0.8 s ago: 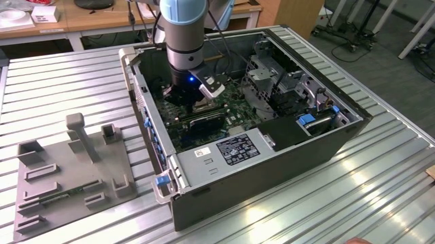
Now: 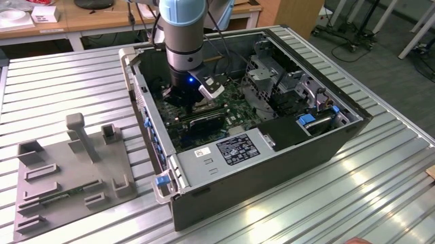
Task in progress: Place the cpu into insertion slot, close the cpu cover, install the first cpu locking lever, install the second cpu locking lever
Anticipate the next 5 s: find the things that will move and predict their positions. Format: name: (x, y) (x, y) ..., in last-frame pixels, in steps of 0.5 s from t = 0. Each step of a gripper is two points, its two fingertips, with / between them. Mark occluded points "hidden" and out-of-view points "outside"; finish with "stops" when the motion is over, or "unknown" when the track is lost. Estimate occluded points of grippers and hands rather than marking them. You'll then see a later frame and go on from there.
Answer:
gripper: (190, 114)/(190, 114) (190, 115)/(190, 115) (190, 115)/(190, 115) (190, 114)/(190, 114) (190, 113)/(190, 113) (189, 112)/(189, 112) (189, 110)/(189, 110) (190, 110)/(190, 110) (191, 109)/(190, 109) (194, 107)/(194, 107) (199, 105)/(199, 105)

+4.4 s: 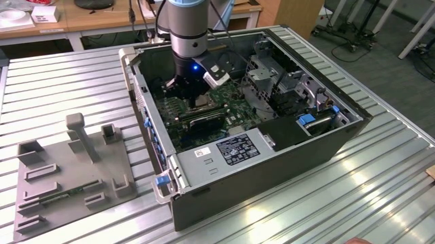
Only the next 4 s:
gripper: (193, 108)/(193, 108) (198, 106)/(198, 106) (201, 104)/(201, 104) (200, 102)/(200, 102) (200, 100)/(200, 100) (201, 99)/(201, 99) stops

